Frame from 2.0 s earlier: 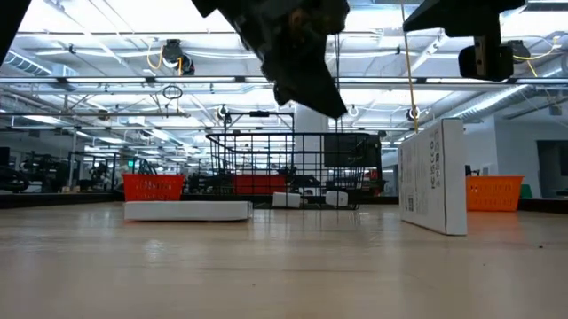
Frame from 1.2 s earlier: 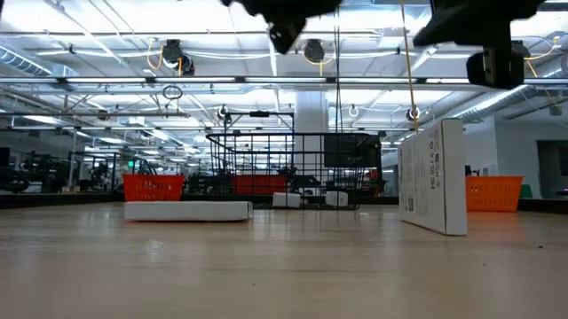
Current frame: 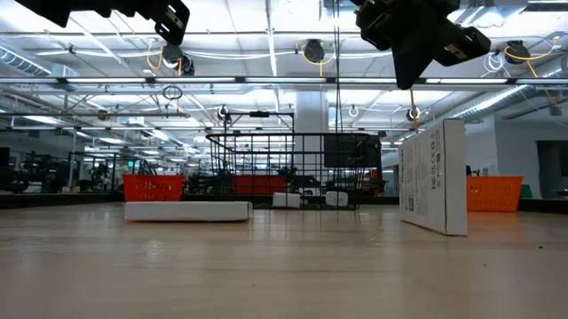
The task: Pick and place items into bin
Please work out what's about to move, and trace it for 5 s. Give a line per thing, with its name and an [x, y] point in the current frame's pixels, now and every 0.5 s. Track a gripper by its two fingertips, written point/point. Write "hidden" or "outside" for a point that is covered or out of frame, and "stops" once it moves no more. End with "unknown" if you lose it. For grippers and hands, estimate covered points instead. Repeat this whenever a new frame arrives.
white printed box: [432, 177] [432, 177] [432, 177] [432, 177] [459, 173] [471, 150] [466, 123] [466, 131] [461, 143] [455, 154] [456, 158]
robot's right gripper: [403, 94]/[403, 94] [403, 94]/[403, 94] [394, 111]/[425, 126] [401, 143]/[439, 162] [426, 163]/[430, 165] [454, 132]/[458, 133] [466, 104]/[469, 104] [467, 113]/[470, 114] [462, 127]/[466, 127] [460, 147]/[463, 146] [458, 147]/[463, 147]

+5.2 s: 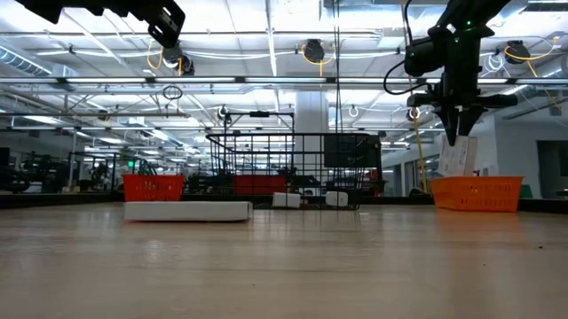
white printed box: [457, 159] [457, 182] [457, 182] [457, 182] [457, 182] [457, 182] [457, 182] hidden hidden hidden hidden
robot's left gripper: outside outside outside outside outside outside outside outside [199, 14]/[197, 11] [187, 60]/[185, 57] [174, 86]/[174, 86]
robot's right gripper: [459, 147]/[464, 147] [471, 160]/[480, 160] [462, 162]/[467, 162] [451, 159]/[451, 159] [471, 170]/[471, 170] [449, 158]/[449, 158] [456, 174]/[456, 174] [433, 162]/[433, 162] [383, 132]/[383, 132] [359, 77]/[359, 77] [346, 110]/[346, 110]

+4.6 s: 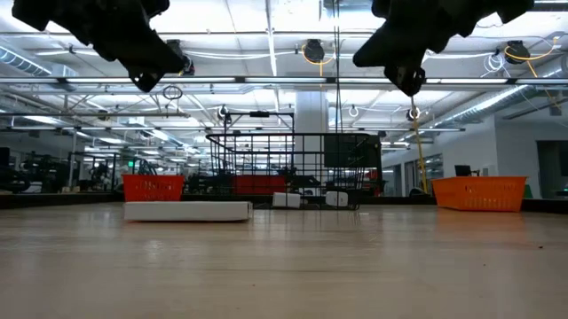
white and green Acer box: [188, 211] [188, 211] [188, 211] [188, 211] [190, 211] [197, 212] [194, 210] [207, 197] [212, 193] [178, 214] [179, 214]
robot's left gripper: [183, 66]/[182, 63] [176, 93]/[176, 93] [185, 170]/[185, 170] [185, 197]/[185, 197] [184, 217]/[184, 217] [177, 217]/[177, 217] [161, 216]/[161, 215] [169, 193]/[169, 192] [216, 140]/[216, 140] [199, 184]/[199, 184] [189, 198]/[189, 198]
robot's right gripper: [353, 66]/[353, 66] [342, 118]/[342, 118] [291, 157]/[291, 157] [225, 185]/[225, 185] [230, 197]/[230, 197] [234, 241]/[234, 241] [249, 238]/[249, 238] [254, 237]/[254, 237] [248, 235]/[248, 235] [247, 232]/[247, 232] [216, 197]/[216, 197]

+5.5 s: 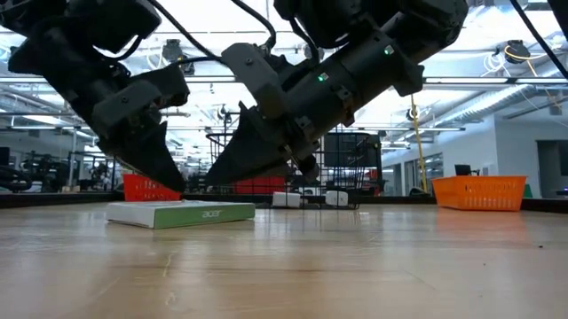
white and green Acer box: [180, 214] [180, 214] [180, 214] [185, 214] [201, 215] [225, 207] [237, 195] [220, 195] [211, 181] [224, 183] [317, 214]
robot's left gripper: [188, 191]/[188, 191] [161, 204]/[161, 204] [164, 202]/[164, 202] [160, 205]/[160, 205] [180, 229]/[180, 229] [185, 219]/[185, 218] [198, 197]/[198, 196] [203, 204]/[204, 203] [201, 207]/[202, 206] [215, 188]/[215, 188] [222, 183]/[222, 182]
robot's right gripper: [209, 185]/[209, 185] [224, 204]/[224, 204] [233, 217]/[233, 217] [235, 220]/[235, 220] [242, 228]/[242, 228] [270, 243]/[270, 243] [282, 201]/[282, 201] [272, 187]/[272, 187] [249, 164]/[249, 164] [238, 153]/[238, 153] [282, 197]/[282, 197]

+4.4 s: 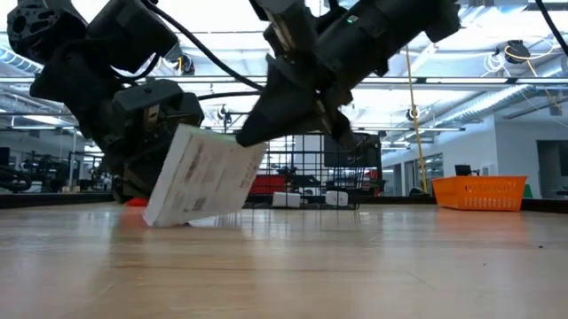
white and green Acer box: [206, 176] [298, 207] [320, 214] [323, 214] [336, 214] [325, 201] [316, 186] [311, 179] [311, 178] [313, 178] [358, 207]
robot's left gripper: [200, 209]/[200, 208] [222, 182]/[222, 180] [233, 173]/[233, 172] [290, 214]/[290, 213] [282, 240]/[282, 240] [264, 253]/[265, 253] [262, 254]/[262, 254] [274, 229]/[275, 228] [277, 225]/[277, 224] [302, 204]/[303, 201] [307, 196]/[308, 196]
robot's right gripper: [242, 157]/[242, 157] [268, 190]/[268, 190] [310, 176]/[310, 176] [369, 201]/[369, 201] [364, 224]/[364, 224] [354, 189]/[354, 189] [345, 173]/[345, 173] [335, 157]/[335, 157] [329, 149]/[329, 149] [334, 157]/[334, 157] [333, 164]/[333, 164]

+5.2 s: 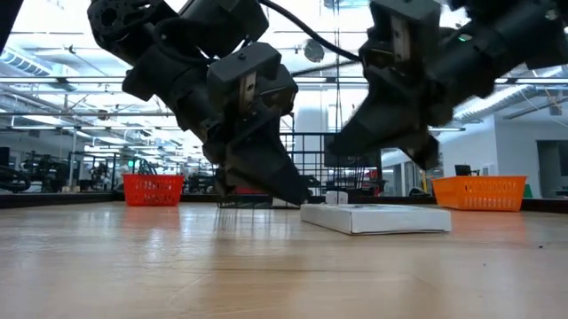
white and green Acer box: [375, 218] [375, 218] [375, 218] [375, 218] [392, 218] [446, 220] [489, 222] [489, 222] [490, 223] stops
robot's left gripper: [305, 199]/[306, 197] [278, 225]/[278, 224] [295, 212]/[295, 212] [310, 195]/[310, 195] [319, 215]/[319, 215] [378, 227]/[379, 226] [432, 210]/[433, 209] [367, 231]/[367, 231] [345, 225]/[347, 224] [351, 221]/[352, 220] [343, 225]/[344, 225]
robot's right gripper: [329, 156]/[329, 156] [313, 151]/[317, 160] [324, 148]/[333, 172] [406, 153]/[413, 165] [402, 136]/[407, 149] [406, 137]/[411, 150] [427, 155]/[433, 166] [414, 190]/[422, 200] [406, 233]/[416, 241] [432, 251]/[436, 254] [432, 232]/[432, 232]

